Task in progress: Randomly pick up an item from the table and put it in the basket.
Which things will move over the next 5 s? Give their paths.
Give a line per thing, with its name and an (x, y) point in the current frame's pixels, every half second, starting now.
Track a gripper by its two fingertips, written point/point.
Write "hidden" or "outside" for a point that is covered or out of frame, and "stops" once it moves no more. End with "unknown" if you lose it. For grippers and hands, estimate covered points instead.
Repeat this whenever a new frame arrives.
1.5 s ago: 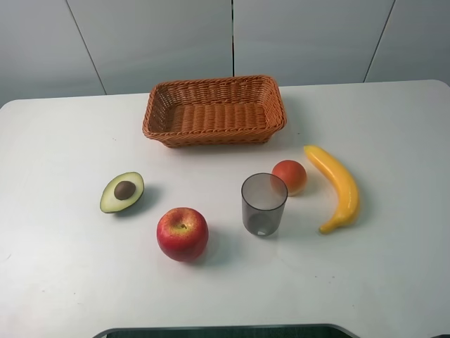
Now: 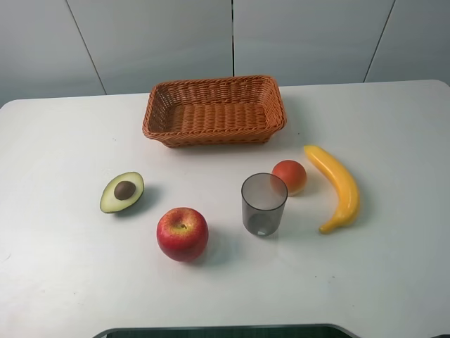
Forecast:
black robot gripper: outside outside outside (262, 204)/(295, 168) (215, 226)/(244, 186) (166, 249)/(191, 205) (163, 260)/(188, 214) (164, 268)/(188, 221) (163, 269)/(186, 223) (162, 270)/(186, 224) (161, 265)/(185, 219)

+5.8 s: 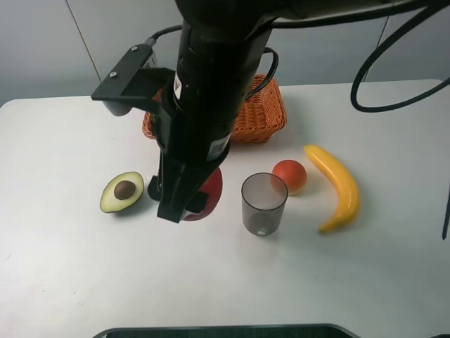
red apple: (194, 192) (240, 134) (260, 91) (239, 75) (227, 79) (228, 97) (239, 100) (255, 97) stops
black robot gripper: (169, 220)/(202, 180) (218, 152)/(255, 124) (238, 104)/(277, 83) (220, 86)/(254, 70) (210, 88)/(241, 76) (210, 103)/(245, 89) (212, 102)/(255, 84) (254, 93)/(304, 78) (319, 87)/(378, 80) outside outside

